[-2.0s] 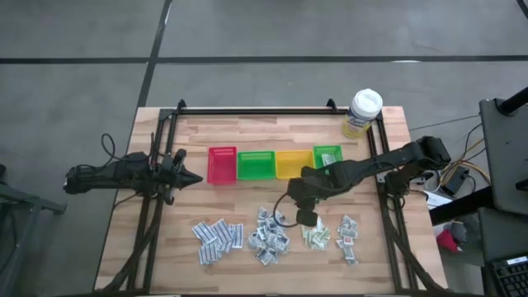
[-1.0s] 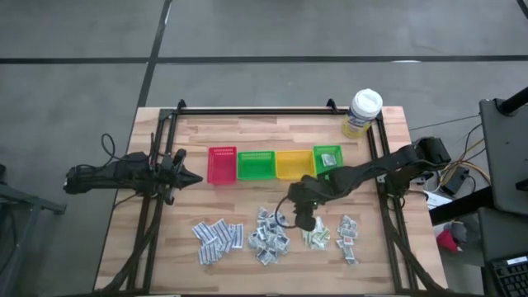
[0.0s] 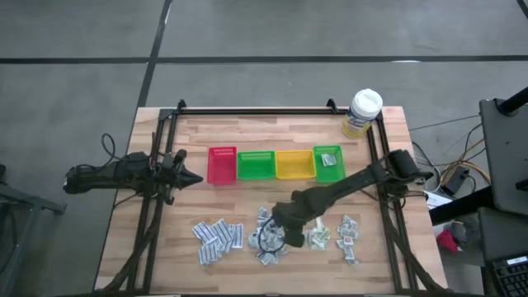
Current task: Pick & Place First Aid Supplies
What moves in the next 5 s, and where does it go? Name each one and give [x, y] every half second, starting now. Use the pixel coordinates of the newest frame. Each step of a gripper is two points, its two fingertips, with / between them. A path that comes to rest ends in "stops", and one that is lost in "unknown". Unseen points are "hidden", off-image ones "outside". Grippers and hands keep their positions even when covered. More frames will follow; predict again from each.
robot's right gripper: [290, 227]/[291, 223] [286, 221]/[287, 217] [287, 220]/[289, 216] [285, 221]/[287, 217] [287, 222]/[289, 218] [286, 224]/[287, 220] [286, 225]/[288, 221] [286, 225]/[289, 220] [289, 223]/[291, 219] [291, 221]/[291, 220] [297, 217]/[297, 217]

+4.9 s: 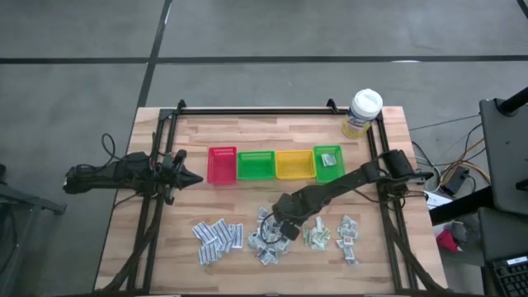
robot's right gripper: [295, 219]/[295, 219] [297, 214]/[297, 214] [304, 185]/[304, 185] [330, 165]/[330, 165] [336, 159]/[336, 159] [340, 152]/[340, 152] [331, 159]/[331, 159] [331, 164]/[331, 164] [330, 165]/[330, 165] [326, 166]/[329, 163] [309, 167]/[312, 164]

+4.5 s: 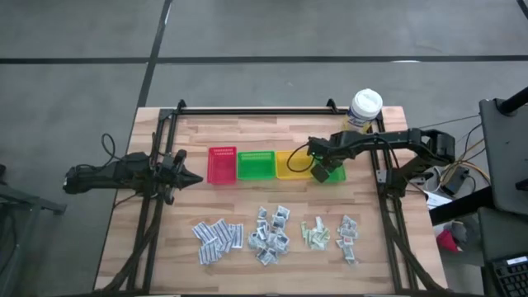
robot's right gripper: [326, 166]/[329, 163] [309, 167]/[312, 164] [303, 185]/[305, 182] [302, 201]/[303, 197] [292, 214]/[292, 210] [285, 220]/[285, 213] [283, 212]/[282, 205] [283, 213]/[283, 206] [284, 213]/[284, 206] [286, 210]/[286, 207] [287, 209]/[287, 208]

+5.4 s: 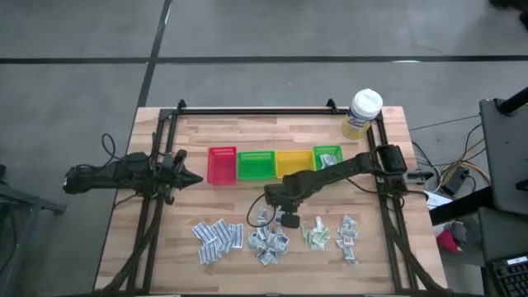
robot's right gripper: [285, 209]/[285, 208] [295, 199]/[295, 199] [313, 202]/[313, 202] [326, 187]/[326, 187] [322, 168]/[322, 168] [338, 154]/[338, 154] [341, 150]/[341, 150] [339, 159]/[339, 159] [336, 163]/[336, 163] [334, 167]/[334, 166] [333, 166]/[333, 166]

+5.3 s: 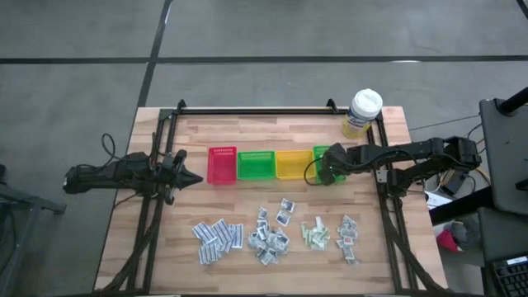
robot's right gripper: [332, 166]/[333, 166] [329, 167]/[332, 165] [319, 168]/[323, 164] [309, 179]/[312, 176] [299, 198]/[300, 194] [294, 207]/[294, 203] [293, 210]/[294, 206] [285, 204]/[286, 200] [289, 202]/[290, 196] stops

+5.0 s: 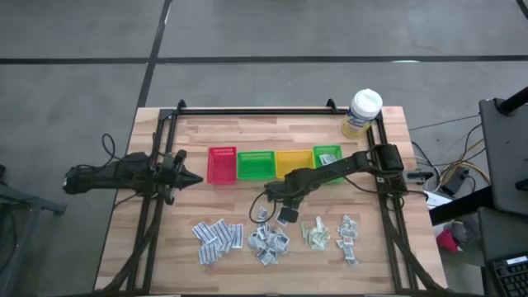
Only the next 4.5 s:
robot's right gripper: [290, 202]/[291, 199] [291, 200]/[291, 200] [290, 198]/[291, 198] [290, 197]/[290, 197] [291, 195]/[291, 195] [298, 191]/[298, 191] [321, 179]/[321, 179] [328, 162]/[328, 162] [332, 158]/[332, 158] [330, 162]/[330, 162]

